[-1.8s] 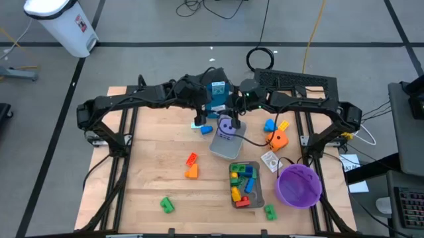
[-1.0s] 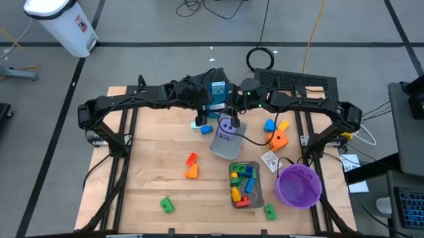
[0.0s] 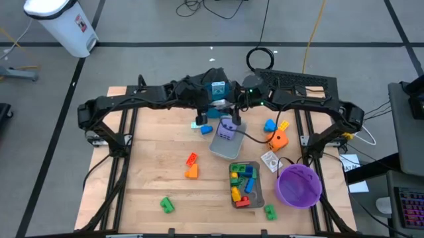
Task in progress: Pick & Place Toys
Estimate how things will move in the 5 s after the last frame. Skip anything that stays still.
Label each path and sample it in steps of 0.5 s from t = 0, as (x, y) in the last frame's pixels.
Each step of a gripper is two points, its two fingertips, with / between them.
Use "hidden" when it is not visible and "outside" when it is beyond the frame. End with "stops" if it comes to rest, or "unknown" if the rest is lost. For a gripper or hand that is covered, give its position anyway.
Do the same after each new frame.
white playing card: (221, 104) (217, 93) (217, 92) (217, 92) (217, 91) (215, 92) stops
robot's left gripper: (215, 101)/(215, 104) (211, 92)/(211, 95) (212, 84)/(213, 87) (212, 89)/(212, 92) (211, 89)/(211, 91) (210, 88)/(211, 92) (208, 85)/(209, 90) (207, 79)/(209, 84) (192, 60)/(194, 66) (185, 91)/(187, 95) (206, 115)/(207, 120)
robot's right gripper: (217, 110)/(217, 103) (233, 100)/(235, 90) (236, 109)/(238, 100) (235, 114)/(237, 105) (235, 114)/(237, 105) (235, 114)/(237, 105) (235, 114)/(237, 105) (235, 113)/(237, 105) (234, 112)/(236, 104) (232, 120)/(232, 112) (227, 134)/(226, 125)

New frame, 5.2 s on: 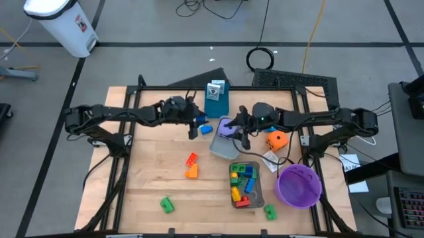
robot's left gripper: (208, 115)/(209, 121) (210, 119)/(211, 126) (210, 128)/(211, 135) (204, 127)/(206, 132) (201, 123)/(204, 127) (200, 128)/(204, 129) (197, 130)/(202, 131) (201, 129)/(204, 133) (203, 120)/(207, 127) (204, 119)/(208, 130) (205, 122)/(209, 132)
robot's right gripper: (225, 136)/(225, 126) (227, 135)/(228, 126) (227, 150)/(227, 141) (229, 159)/(227, 149) stops

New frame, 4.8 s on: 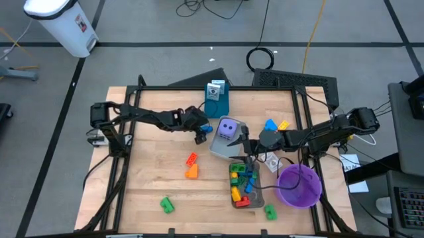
rounded blue block: (207, 129) (207, 127) (206, 126) (204, 125) (202, 123) (205, 132) (209, 142) (213, 152) (216, 154) (220, 155) (221, 154)
robot's left gripper: (204, 120)/(208, 130) (208, 121)/(211, 131) (206, 123)/(208, 129) (206, 124)/(208, 130) (203, 122)/(205, 128) (204, 125)/(206, 131) (214, 143)/(215, 149) (216, 148)/(216, 154) (218, 149)/(218, 155) (224, 151)/(223, 157) (225, 150)/(224, 156)
robot's right gripper: (228, 157)/(227, 146) (229, 157)/(227, 146) (229, 157)/(227, 146) (229, 157)/(227, 146) (229, 157)/(227, 147) (231, 164)/(228, 154) (227, 164)/(224, 156) (222, 155)/(220, 146) stops

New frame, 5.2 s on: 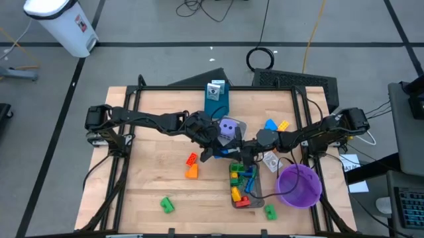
rounded blue block: (221, 154) (223, 149) (225, 150) (240, 167) hidden hidden hidden hidden hidden hidden hidden
robot's left gripper: (225, 150)/(224, 156) (229, 143)/(227, 153) (217, 124)/(216, 135) (211, 113)/(214, 124) (229, 125)/(232, 134) (231, 120)/(234, 130) (233, 131)/(236, 141) (232, 150)/(233, 162) (219, 168)/(221, 180) (196, 164)/(202, 173) (190, 147)/(199, 153)
robot's right gripper: (221, 154)/(220, 149) (220, 151)/(220, 146) (226, 153)/(225, 148) (242, 169)/(239, 163) (249, 189)/(247, 183) (247, 190)/(245, 184) (245, 189)/(242, 180) (236, 192)/(233, 180) (222, 197)/(220, 184) (221, 196)/(219, 183) (219, 193)/(216, 181)

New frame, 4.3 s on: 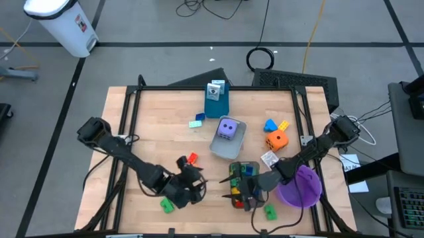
red-orange brick: (191, 159) hidden hidden hidden hidden hidden hidden (207, 159) (212, 162) (217, 163) (218, 164)
robot's left gripper: (205, 170)/(209, 181) (190, 154)/(198, 160) (191, 148)/(200, 154) (192, 152)/(200, 159) (191, 154)/(198, 160) (193, 156)/(196, 158) (197, 149)/(200, 152) (212, 155)/(214, 160) (216, 157)/(218, 163) (224, 158)/(226, 165) (225, 155)/(227, 165)
robot's right gripper: (222, 196)/(219, 183) (219, 194)/(217, 181) (219, 193)/(216, 181) (219, 193)/(216, 181) (219, 193)/(216, 181) (219, 193)/(216, 181) (219, 193)/(216, 180) (211, 177)/(210, 164) (210, 172)/(209, 160) (210, 170)/(209, 162) (210, 169)/(209, 164)

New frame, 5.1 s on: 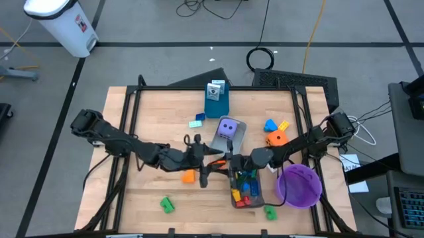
red-orange brick: (218, 164) hidden hidden hidden hidden (241, 200) stops
robot's left gripper: (224, 153)/(226, 163) (219, 150)/(222, 162) (218, 148)/(221, 160) (218, 145)/(222, 157) (218, 145)/(221, 157) (212, 160)/(213, 171) (197, 139)/(202, 148) (190, 117)/(194, 124) (194, 115)/(198, 123) (194, 116)/(197, 124) (195, 118)/(198, 126)
robot's right gripper: (210, 169)/(209, 164) (217, 187)/(216, 183) (238, 203)/(236, 198) (241, 194)/(240, 189) (240, 196)/(238, 188) (233, 193)/(231, 185) (227, 193)/(224, 185) (226, 191)/(223, 183) stops

